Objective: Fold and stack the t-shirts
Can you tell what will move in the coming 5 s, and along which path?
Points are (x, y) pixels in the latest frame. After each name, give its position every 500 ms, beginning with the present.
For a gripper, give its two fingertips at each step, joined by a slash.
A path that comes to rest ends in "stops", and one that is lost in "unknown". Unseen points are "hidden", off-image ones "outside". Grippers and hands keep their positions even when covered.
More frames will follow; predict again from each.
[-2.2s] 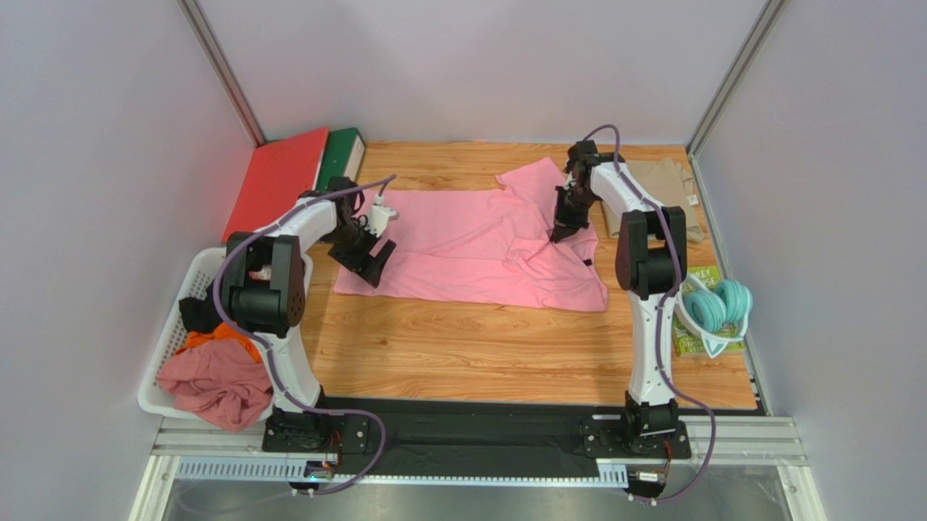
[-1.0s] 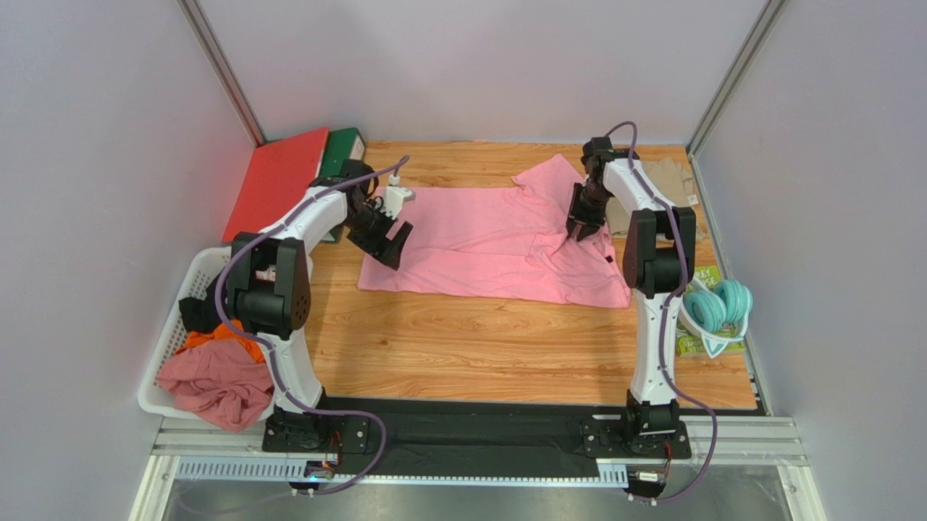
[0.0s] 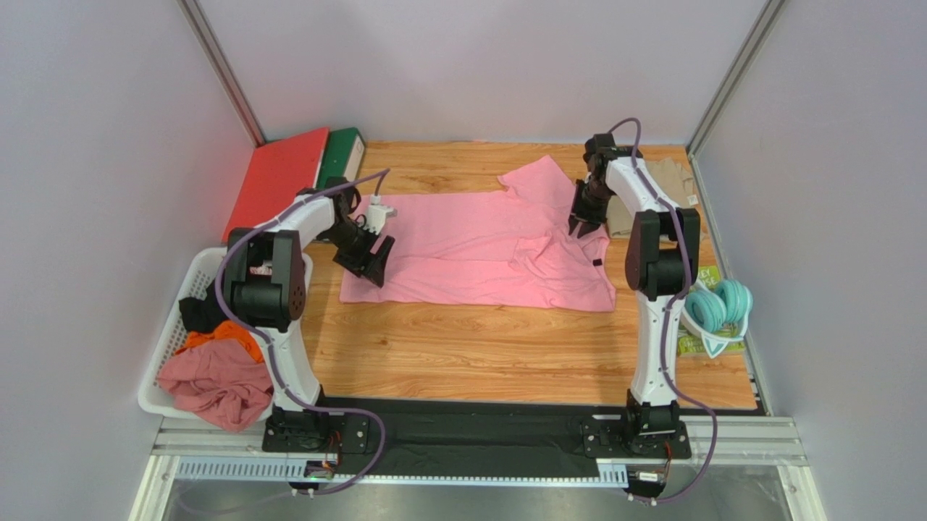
robot's right gripper: (572, 234)/(579, 236) (570, 232)/(579, 235) (543, 243)/(550, 246) (531, 236)/(537, 239) (564, 244)/(576, 248) (584, 248)/(592, 251) (581, 265)/(588, 268) (590, 269)/(590, 269) (609, 272)/(609, 272) (580, 229)/(592, 236) (505, 231)/(516, 235)

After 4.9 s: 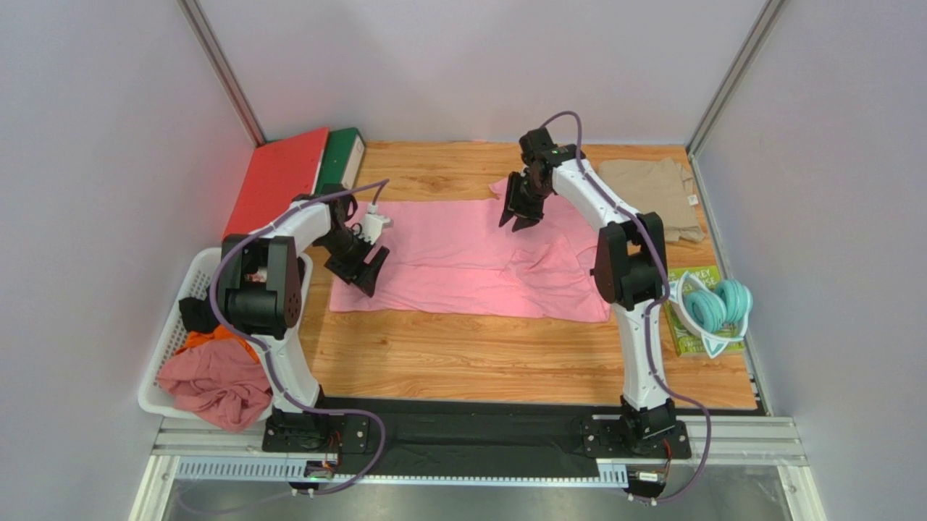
robot's right gripper: (503, 225)/(515, 228) (514, 252)/(525, 255) (520, 255)/(520, 255) (518, 248)/(518, 248) (499, 237)/(520, 243) (520, 229)/(553, 245) (492, 244)/(513, 269) (488, 247)/(507, 272) (491, 235)/(513, 258) (510, 245)/(535, 268) (548, 248)/(583, 266)

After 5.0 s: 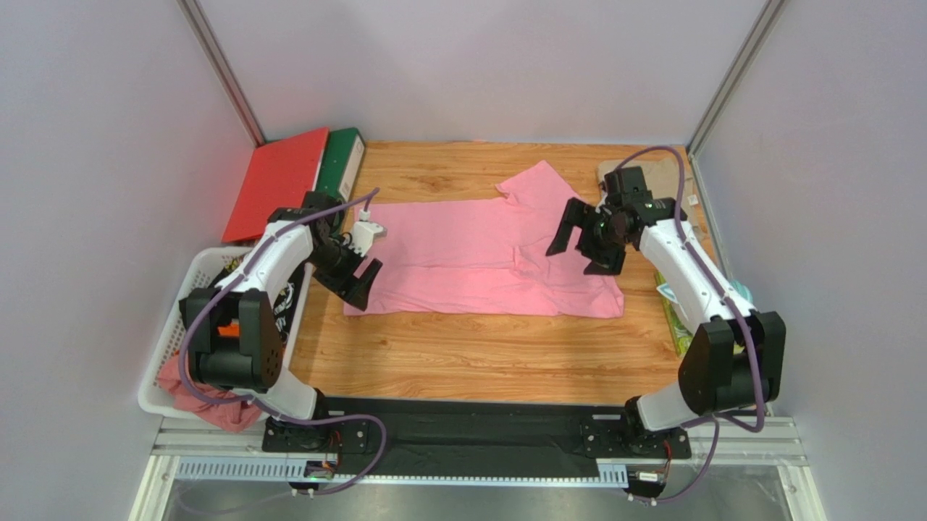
pink t-shirt: (488, 256) (488, 256) (488, 256) (488, 258) (490, 267) (487, 281) (484, 286) stops
robot's left gripper: (343, 292)/(365, 308) (362, 263)/(384, 276) (357, 272)/(381, 283) (360, 286)/(384, 296) (365, 296)/(389, 306) (354, 314)/(377, 327) (347, 283)/(371, 299) (366, 311)/(386, 323) (366, 318)/(386, 325) (360, 318)/(380, 326) (354, 310)/(375, 319)
robot's right gripper: (548, 255)/(584, 272) (545, 282)/(581, 298) (550, 281)/(587, 295) (552, 287)/(589, 300) (553, 309)/(592, 321) (549, 326)/(588, 337) (544, 310)/(584, 321) (529, 284)/(567, 296) (527, 297)/(564, 310) stops

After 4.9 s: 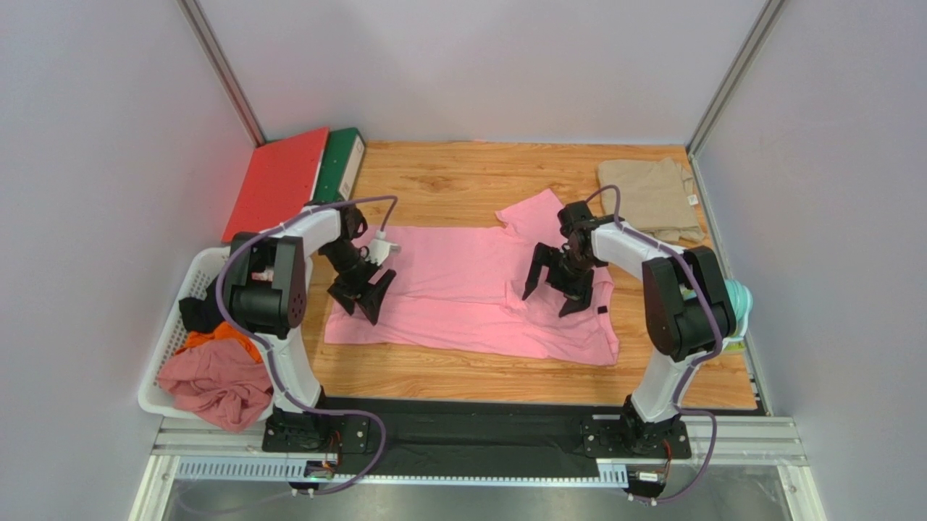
robot's left gripper: (353, 314)/(375, 323) (360, 242)/(383, 253) (364, 223)/(387, 230) (352, 208)/(376, 214) (351, 222)/(376, 227) (357, 229)/(381, 234) (357, 229)/(381, 233) (356, 229)/(379, 233) (349, 226)/(374, 234) (346, 224)/(371, 234) (353, 229)/(372, 237)
robot's right gripper: (524, 299)/(559, 315) (528, 238)/(564, 252) (531, 195)/(565, 206) (539, 178)/(571, 187) (542, 186)/(571, 196) (538, 188)/(564, 197) (542, 195)/(550, 198) (543, 197)/(549, 200) stops

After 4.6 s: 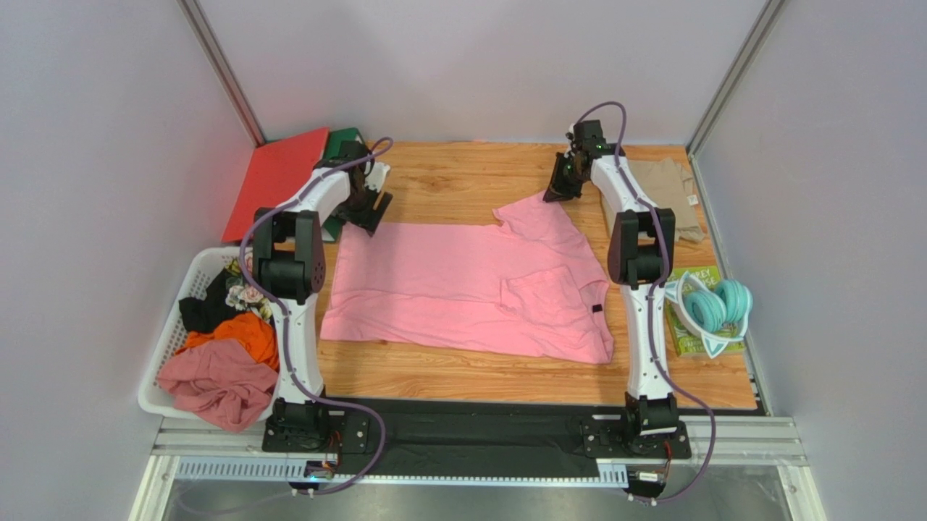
robot's left gripper: (346, 224)/(371, 234) (354, 231)/(372, 237) (356, 233)/(371, 238) (363, 237)/(381, 244) (384, 251)/(401, 260) (378, 250)/(395, 258) stops
robot's right gripper: (546, 200)/(547, 200) (548, 201)/(548, 201) (548, 202)/(548, 202) (565, 203)/(565, 203) (593, 196)/(594, 196) (554, 196)/(564, 201) (543, 197)/(559, 205) (561, 195)/(574, 202) (571, 190)/(581, 197) (557, 196)/(565, 201) (553, 203)/(553, 203)

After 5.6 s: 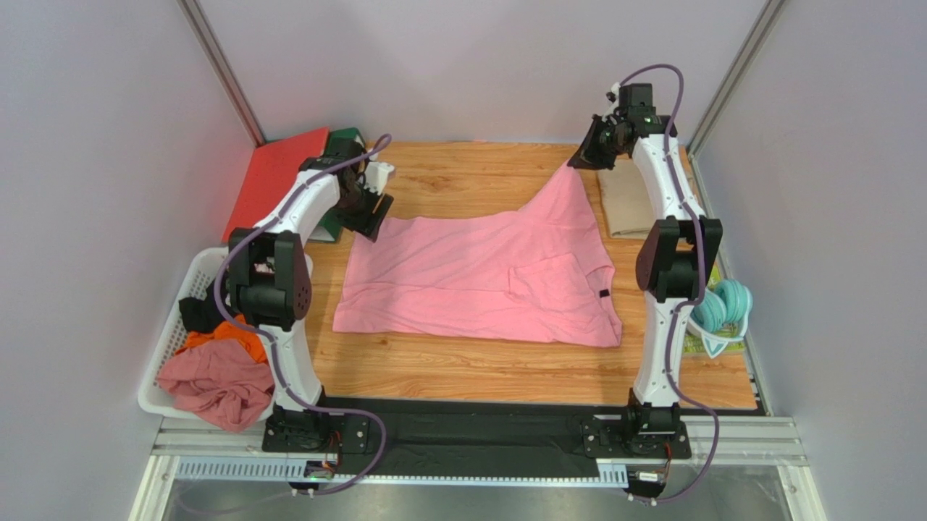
robot's left gripper: (355, 230)/(375, 240) (362, 221)/(381, 229) (361, 211)/(380, 219) (357, 210)/(375, 216) (365, 213)/(367, 213) (365, 222)/(365, 222) (356, 202)/(356, 202) (353, 219)/(353, 219) (356, 206)/(356, 206) (347, 230)/(347, 230) (349, 251)/(349, 251)
robot's right gripper: (572, 166)/(572, 166) (569, 180)/(569, 180) (566, 186)/(566, 186) (563, 191)/(563, 191) (562, 193)/(562, 193) (565, 187)/(565, 187) (577, 174)/(577, 174) (581, 185)/(581, 185) (578, 171)/(578, 171) (589, 218)/(589, 218) (592, 243)/(592, 243)

